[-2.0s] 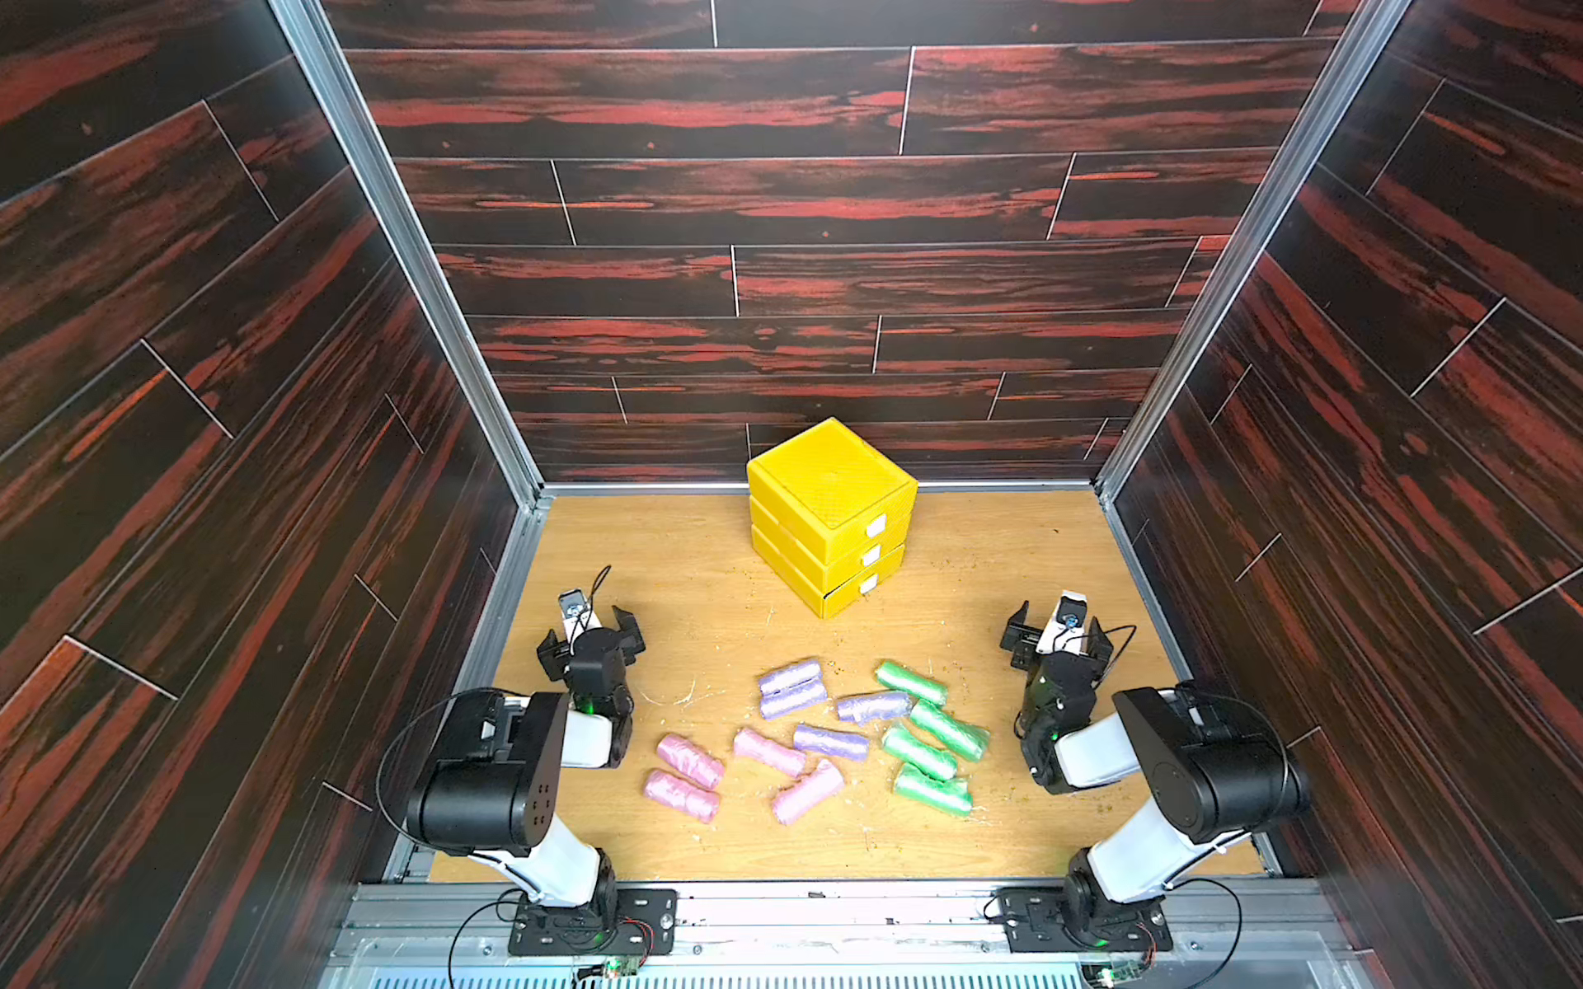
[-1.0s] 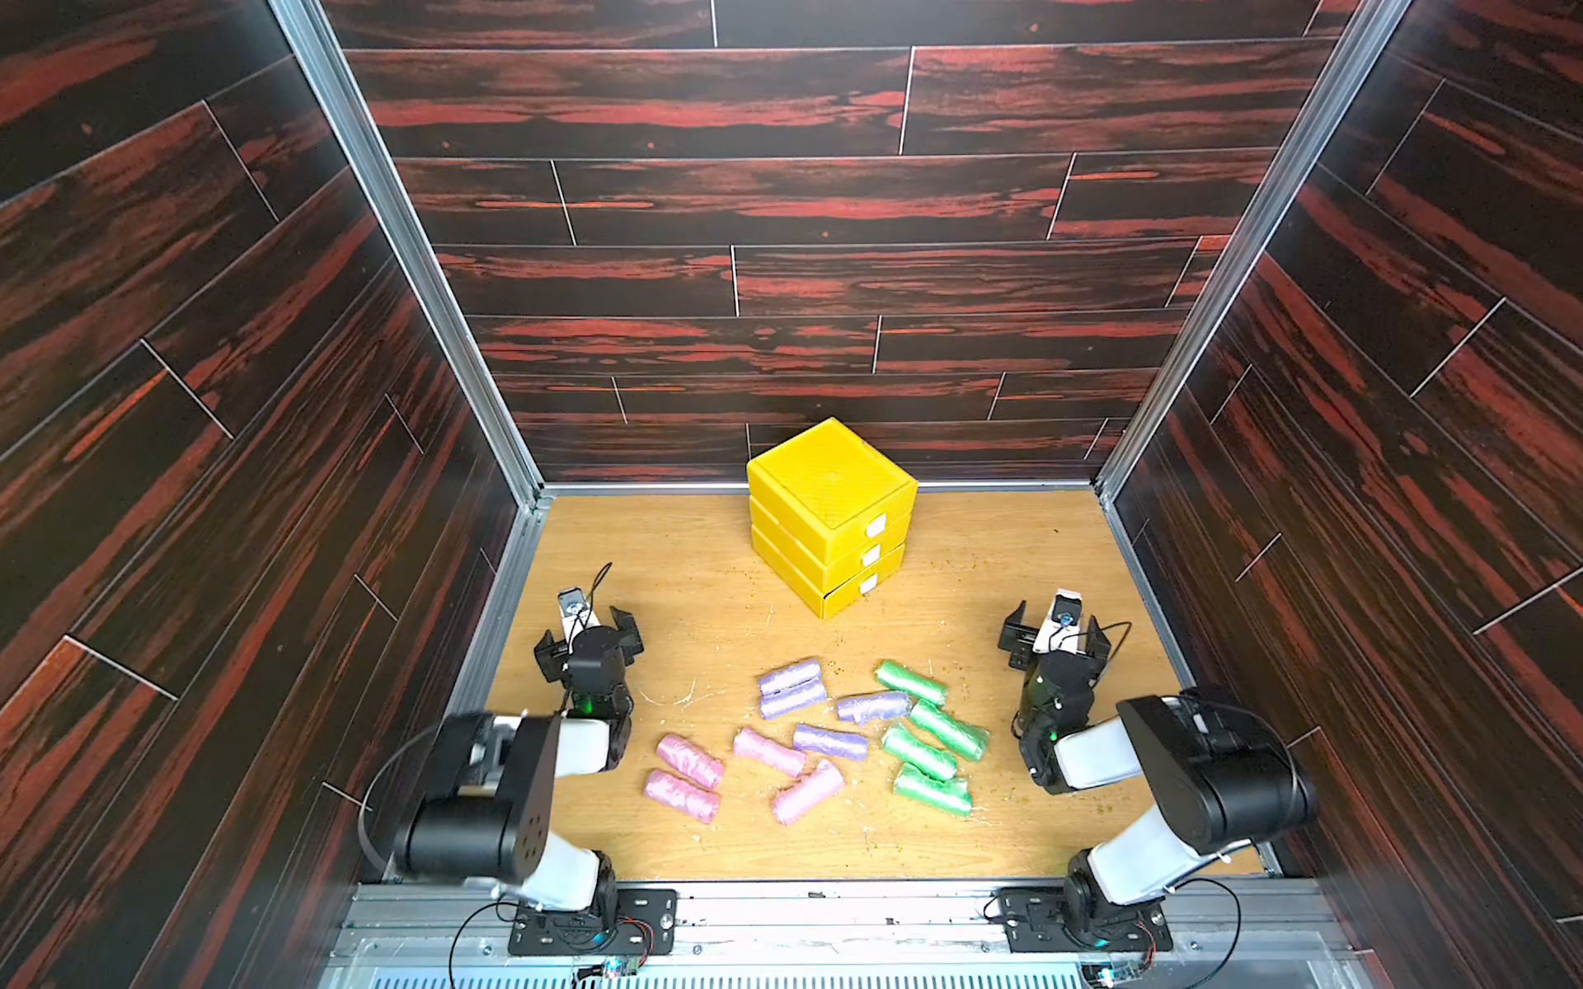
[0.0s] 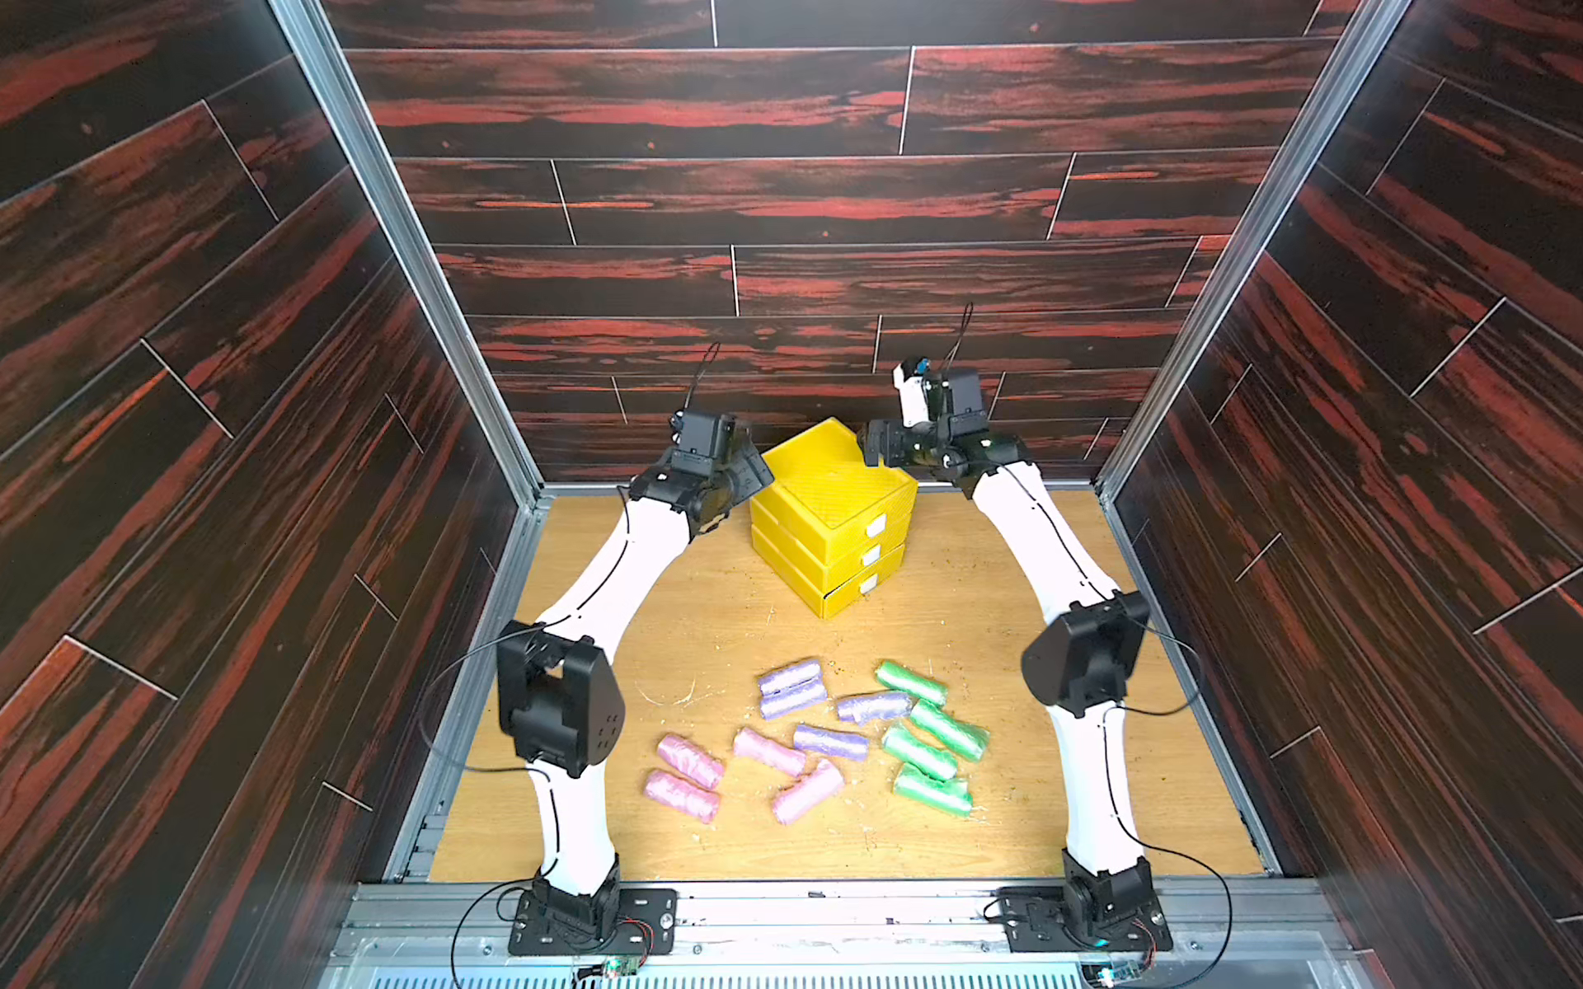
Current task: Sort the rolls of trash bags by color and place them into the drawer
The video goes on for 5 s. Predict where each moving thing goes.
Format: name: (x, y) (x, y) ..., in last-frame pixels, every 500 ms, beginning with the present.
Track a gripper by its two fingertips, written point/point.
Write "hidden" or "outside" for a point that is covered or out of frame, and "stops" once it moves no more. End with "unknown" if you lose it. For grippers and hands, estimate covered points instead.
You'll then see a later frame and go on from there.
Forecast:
yellow drawer cabinet: (831, 514) (829, 516) (824, 522) (777, 546) stops
yellow drawer with white handle: (831, 492) (829, 494) (824, 499) (777, 524) stops
robot's left gripper: (715, 492)/(757, 464) (757, 488)/(795, 461) (756, 497)/(792, 477) (705, 525)/(746, 507) (695, 529)/(737, 512) (699, 526)/(746, 511) (664, 532)/(712, 511) (669, 464)/(715, 444) (679, 489)/(720, 478) stops
robot's right gripper: (862, 436)/(912, 432) (859, 462)/(888, 458) (859, 477)/(876, 475) (808, 502)/(824, 496) (797, 509)/(816, 501) (809, 485)/(846, 480) (864, 539)/(897, 558) (822, 620)/(850, 642) (806, 644)/(834, 667) (809, 619)/(834, 648) (803, 567)/(821, 603)

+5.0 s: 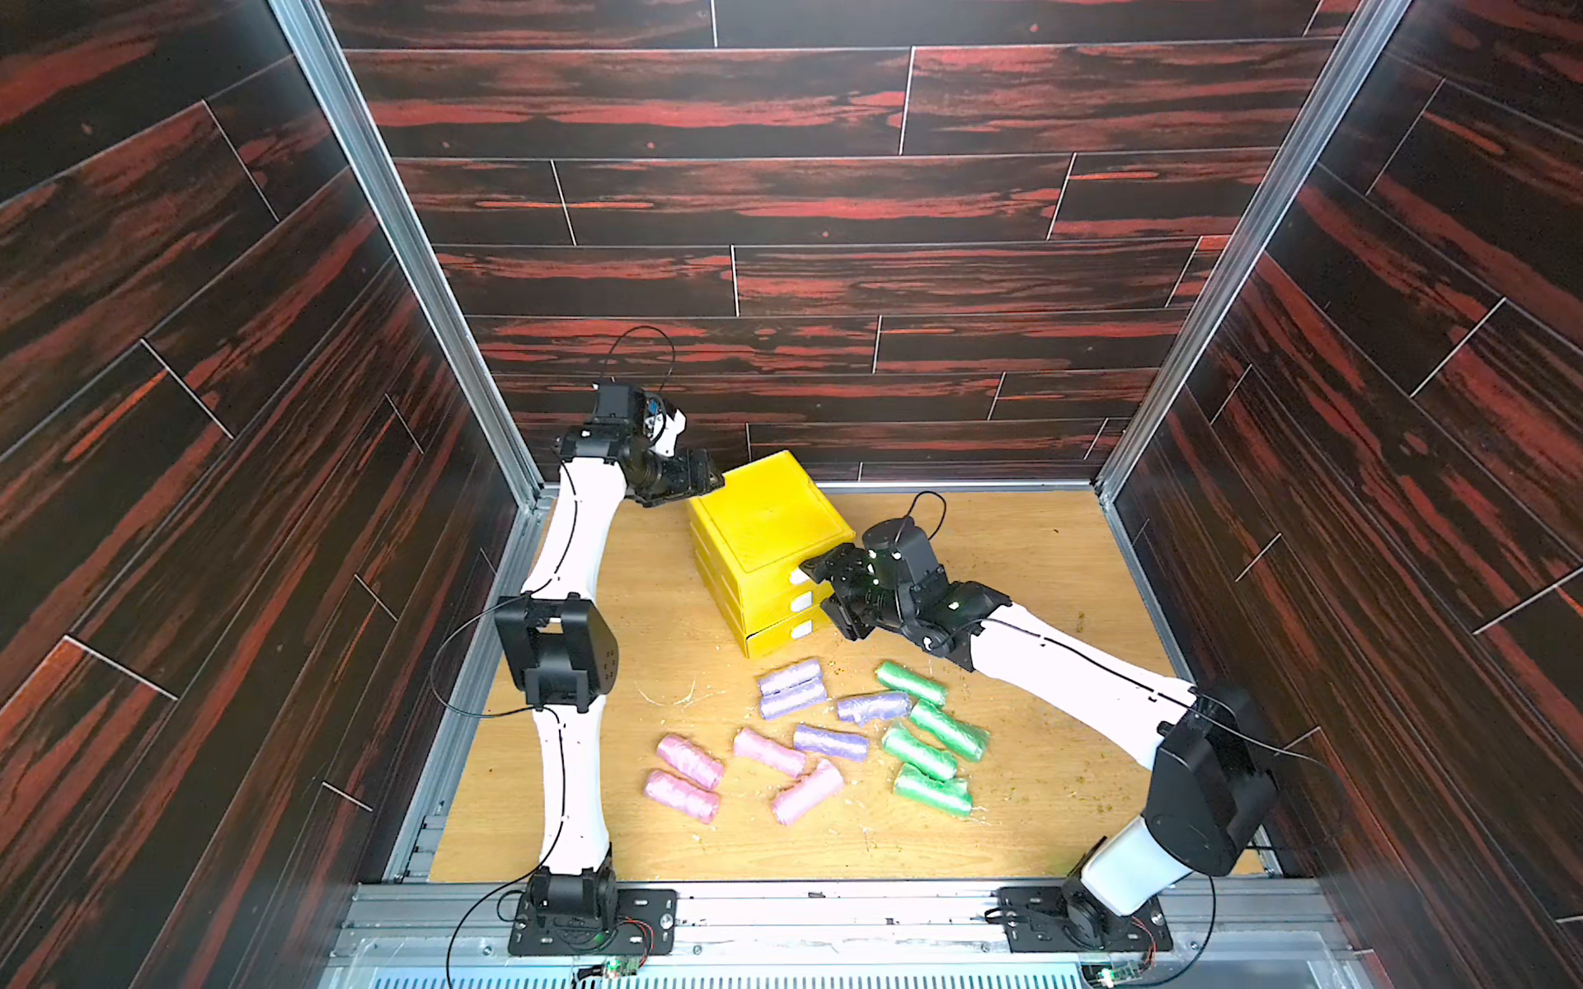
yellow drawer with white handle: (769, 529) (769, 529) (769, 529) (774, 534) (783, 553) (798, 568) stops
robot's right gripper: (803, 567)/(821, 603) (803, 574)/(823, 610) (795, 568)/(815, 605) (800, 572)/(819, 609) (828, 596)/(849, 633) (851, 610)/(873, 647) (861, 623)/(886, 660) (867, 618)/(893, 655) (841, 575)/(872, 620) (834, 583)/(867, 625) (848, 595)/(883, 635)

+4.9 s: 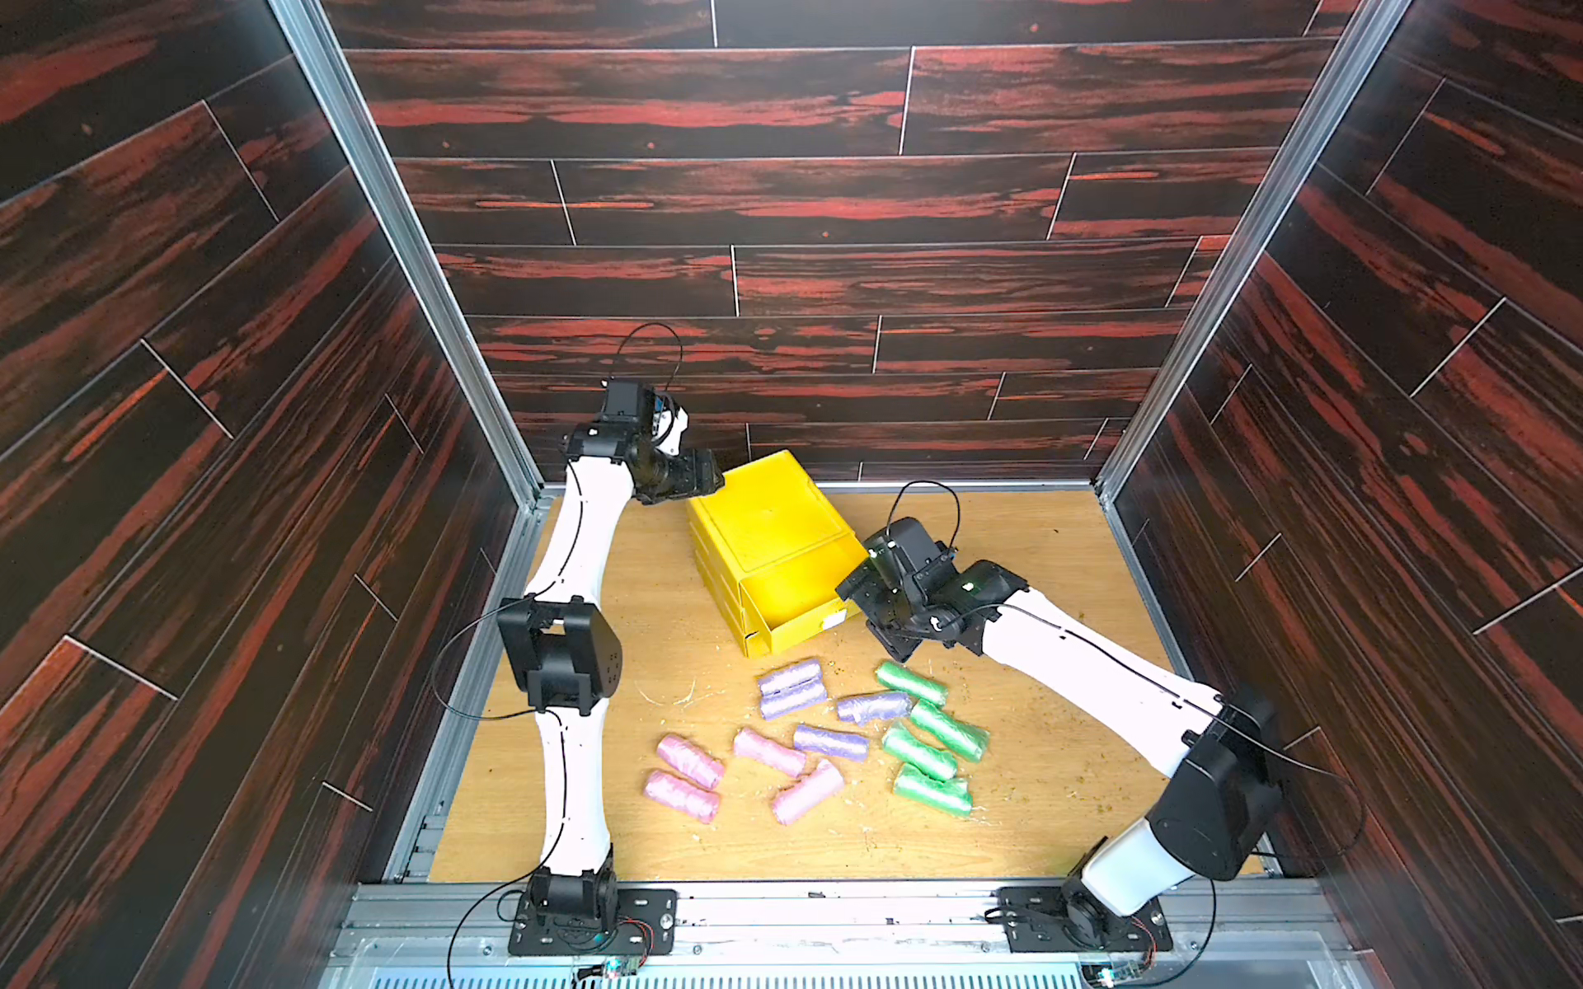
robot's left gripper: (681, 490)/(723, 483) (681, 490)/(723, 483) (677, 492)/(723, 484) (639, 436)/(697, 421) (562, 523)/(624, 494) (584, 643)/(640, 613) stops
robot's right gripper: (844, 592)/(879, 632) (859, 595)/(895, 634) (897, 550)/(938, 588) (956, 563)/(1011, 589) (953, 650)/(992, 662) (926, 761)/(973, 777) (899, 773)/(936, 816) (919, 777)/(945, 829) (923, 782)/(945, 830) (930, 801)/(948, 835) (941, 806)/(954, 826)

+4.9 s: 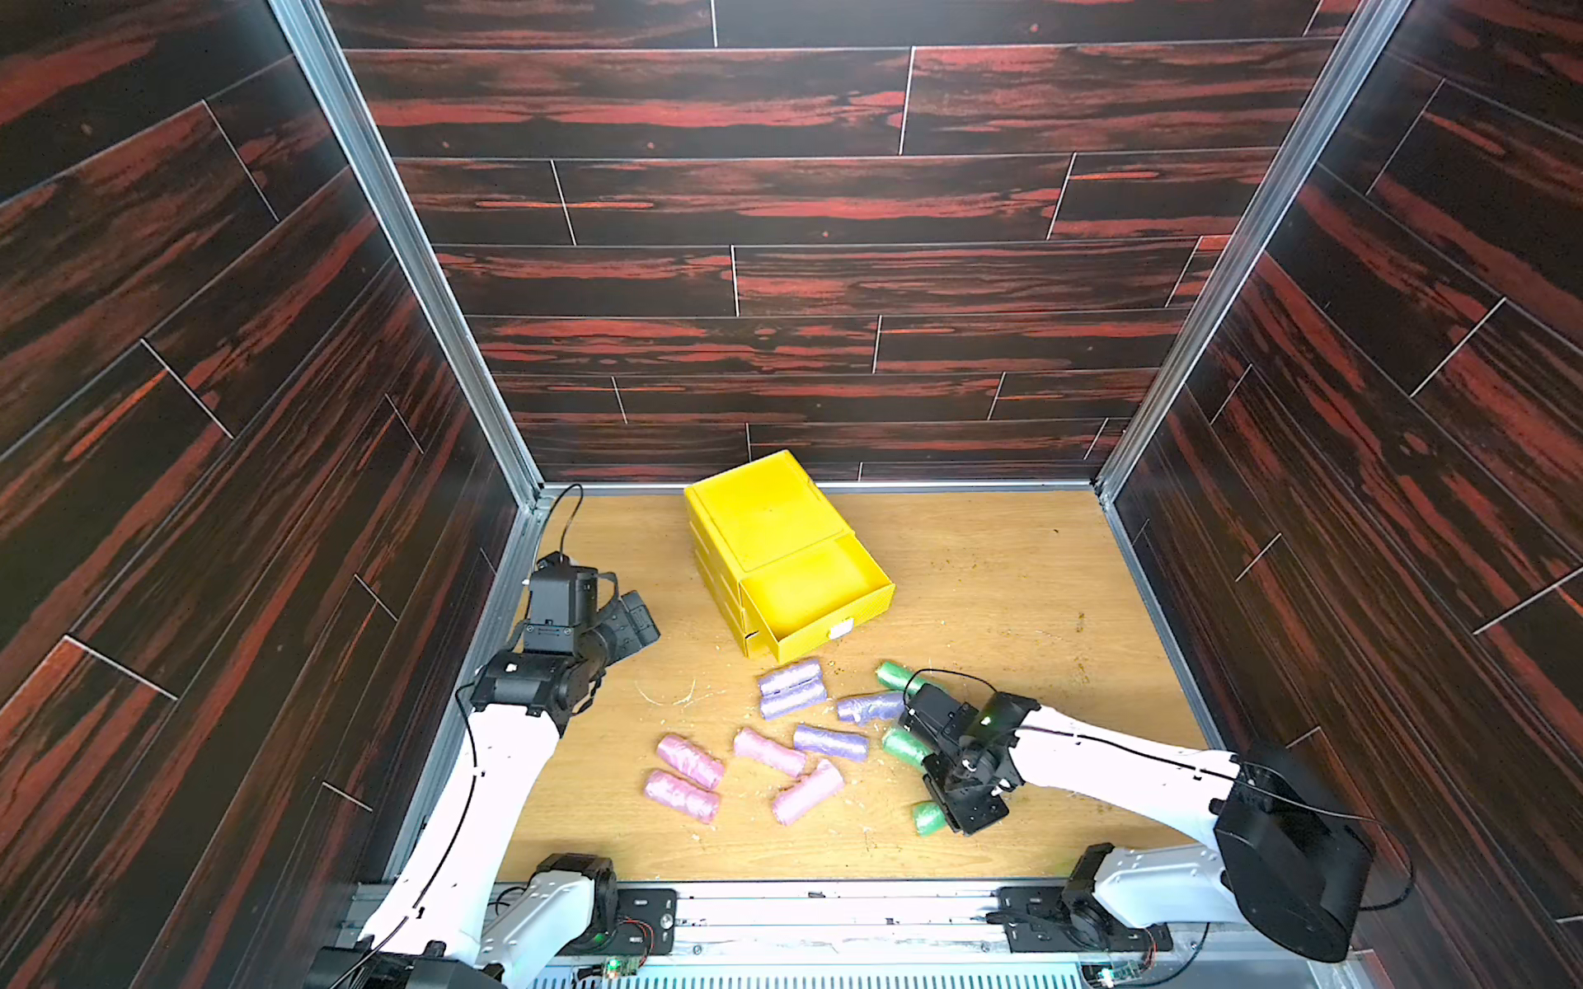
green trash bag roll: (950, 806) (943, 766) (921, 712) (849, 612) (817, 574) (804, 580) (795, 585) (791, 586) (777, 581) stops
robot's right gripper: (942, 806)/(953, 824) (942, 808)/(951, 820) (914, 698)/(923, 709) (835, 588)/(845, 601) (803, 572)/(813, 586) (792, 574)/(803, 589) (787, 571)/(803, 593) (788, 567)/(803, 586) (771, 564)/(789, 584) (763, 556)/(781, 575) (824, 526)/(842, 549)

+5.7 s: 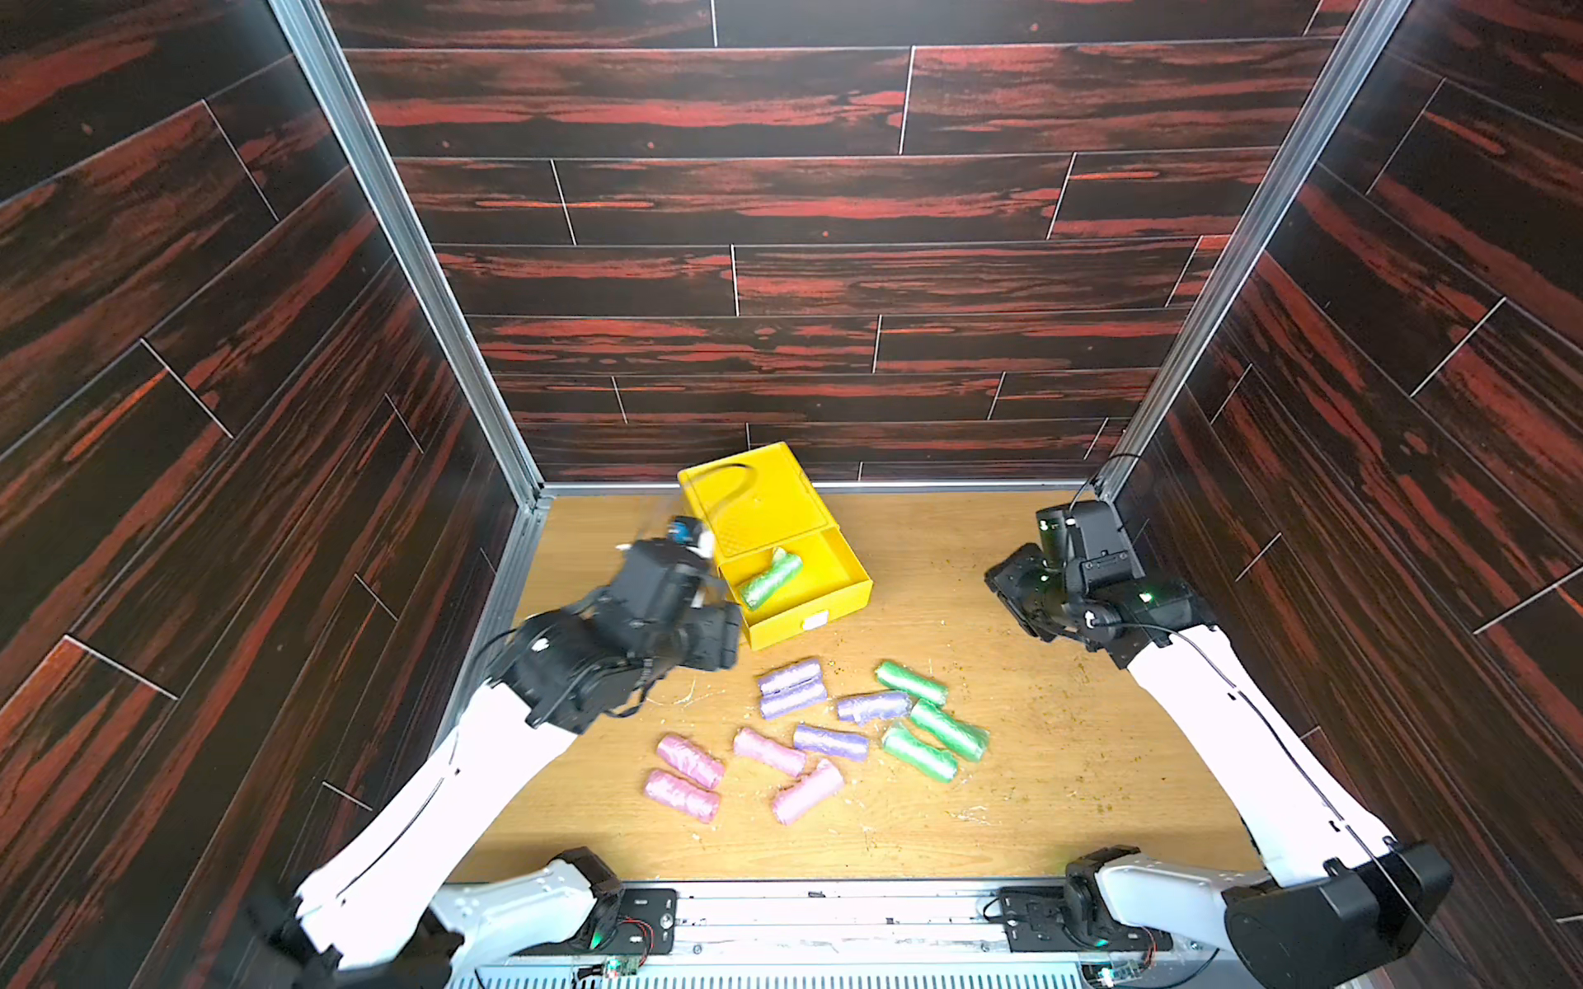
green trash bag roll: (918, 752) (918, 752) (918, 752) (918, 752) (918, 752) (918, 752) (920, 754) hidden hidden (804, 586) (791, 591)
robot's left gripper: (678, 610)/(737, 619) (850, 692)/(877, 743) (887, 737)/(881, 789) (925, 739)/(913, 783) (931, 741)/(920, 777) (915, 749)/(910, 764) (908, 758)/(904, 771) (918, 643)/(922, 660) (811, 533)/(821, 544) (795, 574)/(804, 583) (794, 592)/(803, 600)
robot's right gripper: (990, 574)/(1009, 597) (1089, 586)/(1102, 613) (1128, 599)/(1137, 627) (1123, 601)/(1131, 628) (1120, 601)/(1128, 628) (1118, 602)/(1126, 629) (1118, 602)/(1125, 629) (1115, 599)/(1122, 626) (1105, 600)/(1112, 627) stops

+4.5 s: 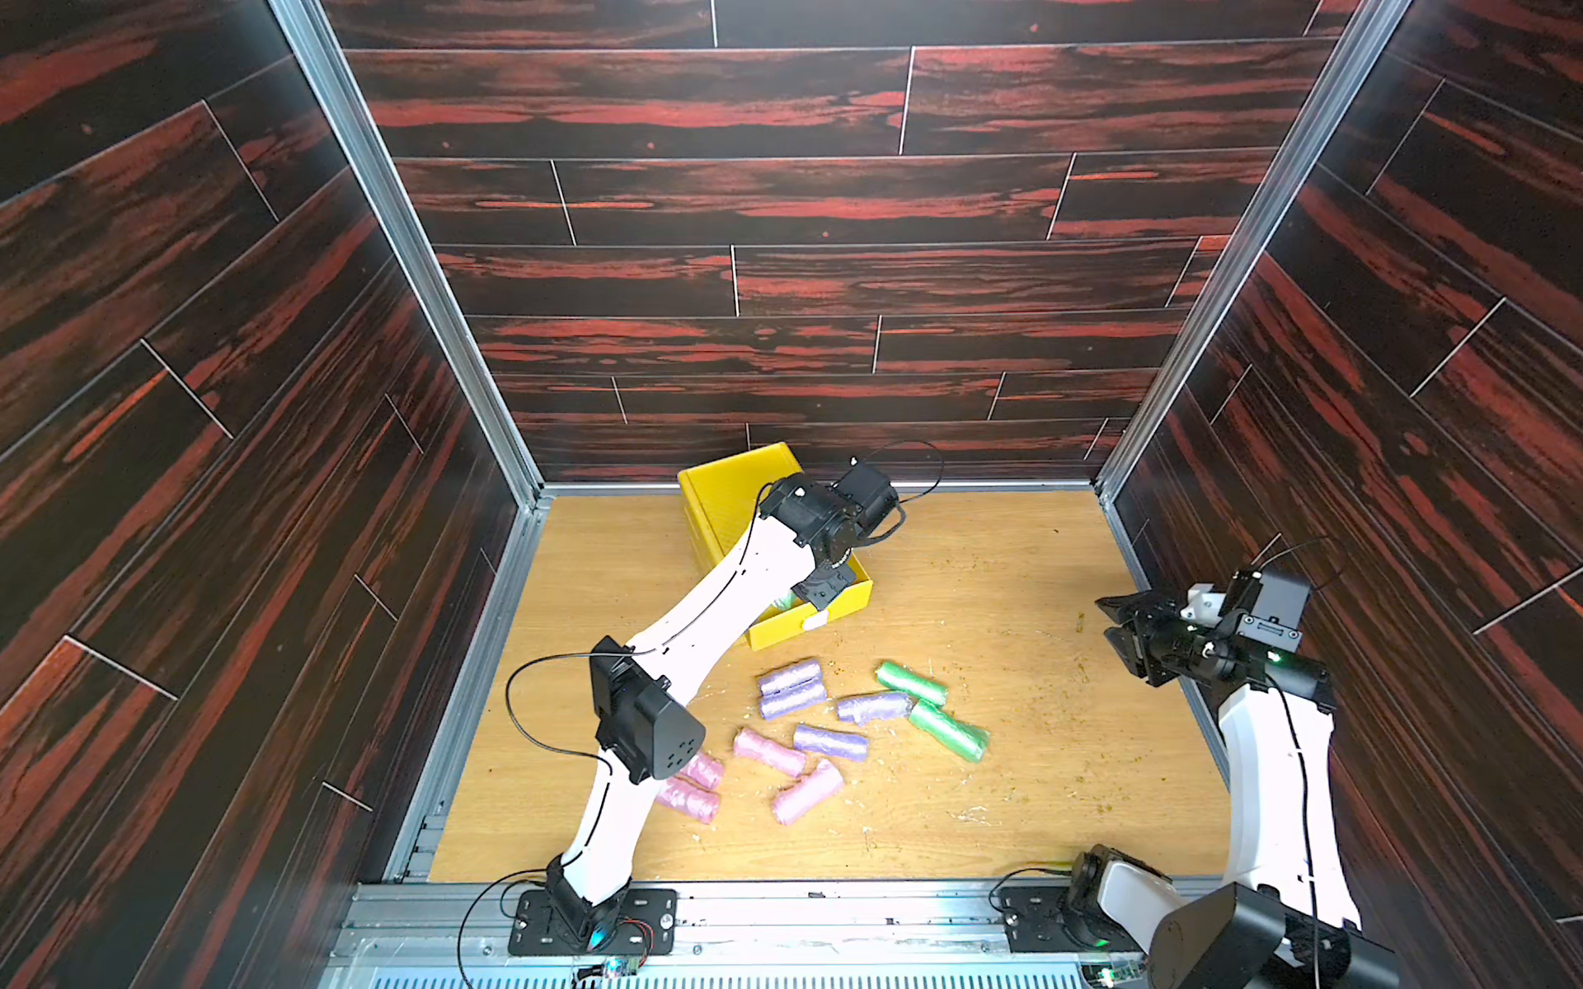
green trash bag roll: (804, 586) (791, 591) (782, 591) (777, 584) (784, 585) (779, 577) stops
robot's left gripper: (795, 574)/(804, 583) (794, 592)/(803, 600) (777, 591)/(786, 599) (761, 574)/(769, 583) (773, 579)/(789, 595) (759, 563)/(778, 584) (750, 554)/(780, 585) (753, 546)/(783, 576) (769, 521)/(802, 553) (665, 500)/(726, 530) (595, 567)/(660, 583)
robot's right gripper: (1098, 602)/(1105, 629) (1095, 605)/(1102, 632) (1094, 605)/(1101, 632) (1094, 605)/(1101, 632) (1094, 605)/(1101, 632) (1094, 605)/(1101, 632) (1094, 605)/(1101, 632) (1093, 605)/(1100, 631) (1094, 600)/(1101, 627) (1037, 546)/(1053, 563) (900, 634)/(927, 635)

